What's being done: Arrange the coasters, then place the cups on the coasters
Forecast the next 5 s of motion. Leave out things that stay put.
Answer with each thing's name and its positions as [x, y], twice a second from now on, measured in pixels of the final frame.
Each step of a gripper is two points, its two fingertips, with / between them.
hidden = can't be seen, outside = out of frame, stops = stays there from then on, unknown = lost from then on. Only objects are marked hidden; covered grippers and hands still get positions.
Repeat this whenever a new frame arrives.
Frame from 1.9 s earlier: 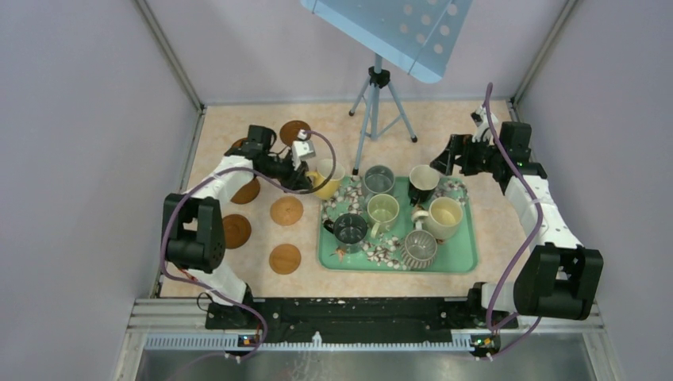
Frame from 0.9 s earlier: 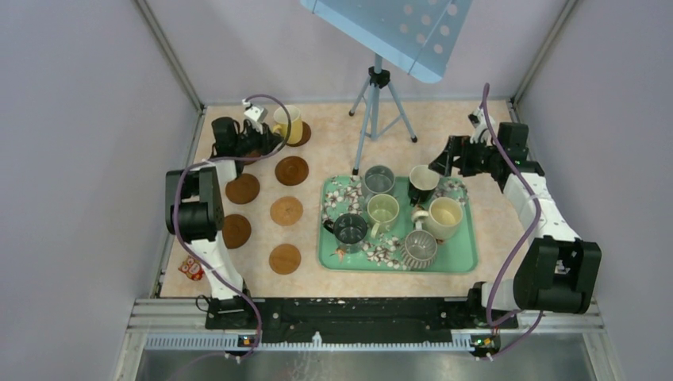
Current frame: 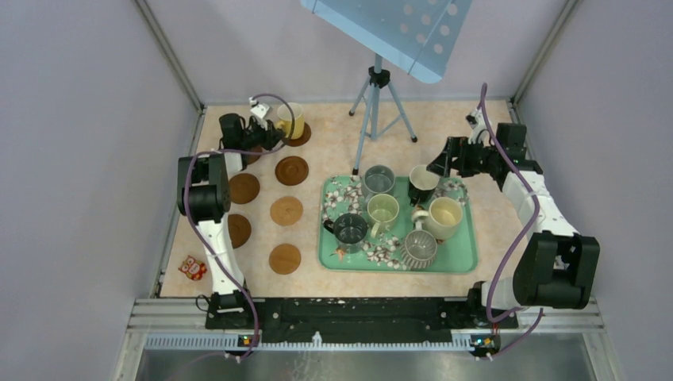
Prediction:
dark grey-green mug: [349, 232] [349, 232] [349, 232] [349, 232] [349, 232] [349, 232] [352, 231] [355, 228] [336, 210] [308, 179] [290, 160]
robot's left gripper: [283, 131]/[285, 132] [284, 131]/[286, 133] [278, 125]/[290, 135] [260, 119]/[280, 131] [259, 139]/[277, 161] [318, 194]/[317, 221] [337, 219]/[334, 234] [336, 228]/[335, 231] [321, 218]/[322, 221] [292, 178]/[293, 181] [274, 166]/[276, 168]

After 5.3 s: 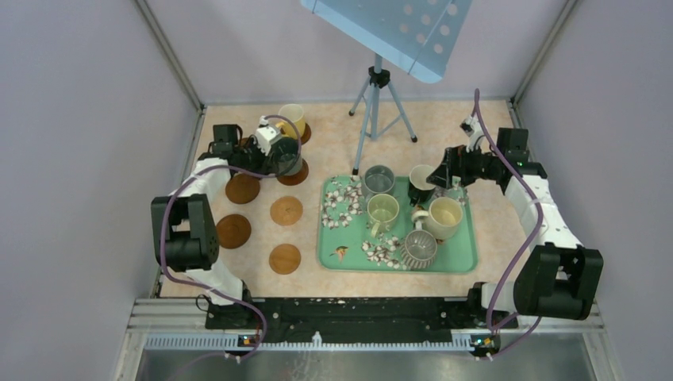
robot's left gripper: [275, 166]/[277, 168] [276, 171]/[278, 173] [277, 170]/[279, 172] [277, 169]/[282, 173] [271, 163]/[284, 174] [282, 139]/[296, 156] [332, 183]/[342, 202] [349, 193]/[360, 211] [358, 191]/[369, 208] [351, 191]/[359, 203] [352, 187]/[362, 202]

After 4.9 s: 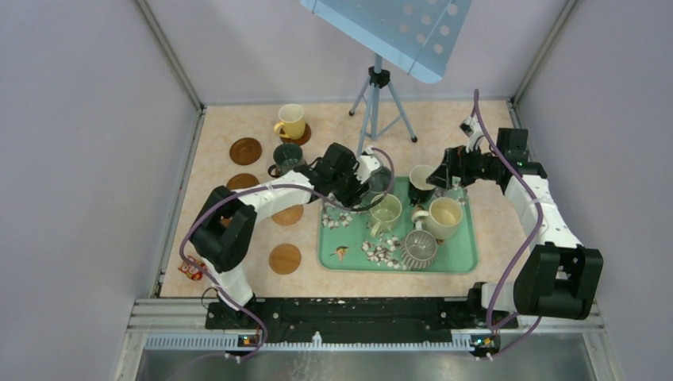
smooth grey mug: [379, 182] [379, 182] [379, 181] [372, 182] [357, 165] [272, 129] [237, 125] [236, 132] [237, 136] stops
robot's left gripper: [351, 188]/[360, 202] [354, 189]/[363, 202] [360, 193]/[362, 197] [353, 192]/[355, 196] [342, 177]/[344, 180] [261, 141]/[264, 143] [222, 143]/[225, 145] [226, 148]/[229, 149] [226, 150]/[229, 152] stops

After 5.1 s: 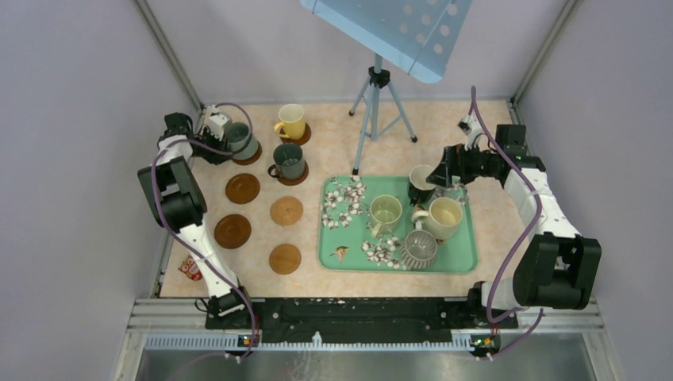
robot's left gripper: [230, 155]/[232, 156] [231, 156]/[234, 158] [232, 157]/[234, 159] [227, 151]/[236, 159] [226, 150]/[236, 158] [218, 126]/[235, 139] [306, 131]/[318, 153] [370, 184]/[375, 209] [418, 206]/[420, 220] [427, 207]/[429, 220] [421, 206]/[423, 216]
robot's right gripper: [427, 179]/[446, 172] [427, 179]/[446, 172] [427, 179]/[446, 172] [427, 179]/[446, 172] [427, 179]/[446, 172] [427, 179]/[446, 172] [446, 171]/[467, 167] [447, 169]/[467, 166] [450, 167]/[471, 164] [459, 163]/[483, 161] [459, 163]/[484, 161]

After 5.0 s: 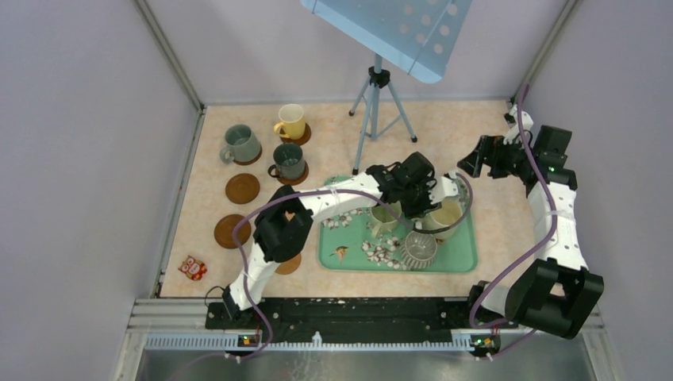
large cream mug: [443, 218] [442, 215] [433, 215] [417, 213] [395, 208] [385, 204] [387, 201] [389, 199] [374, 185] [354, 167] [334, 149]
light green mug: [384, 217] [384, 217] [382, 217] [368, 218] [349, 217] [342, 218] stops
robot's left gripper: [421, 206]/[423, 216] [421, 209]/[422, 214] [413, 211]/[414, 215] [396, 210]/[396, 214] [376, 208]/[377, 212] [364, 204]/[365, 207] [365, 203]/[368, 213] [367, 205]/[368, 210] [364, 201]/[365, 205] [359, 182]/[360, 186] [322, 158]/[324, 161]

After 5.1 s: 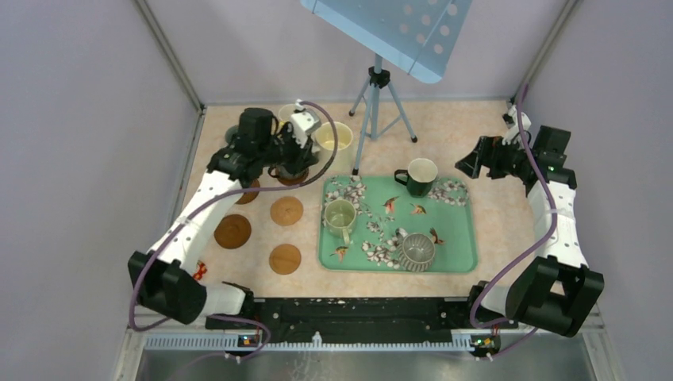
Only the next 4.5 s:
large cream mug: [331, 146] [251, 150] [231, 168] [236, 180] stops
robot's left gripper: [315, 155]/[317, 159] [223, 160]/[227, 161] [221, 185]/[224, 187] [222, 187]/[225, 189] stops

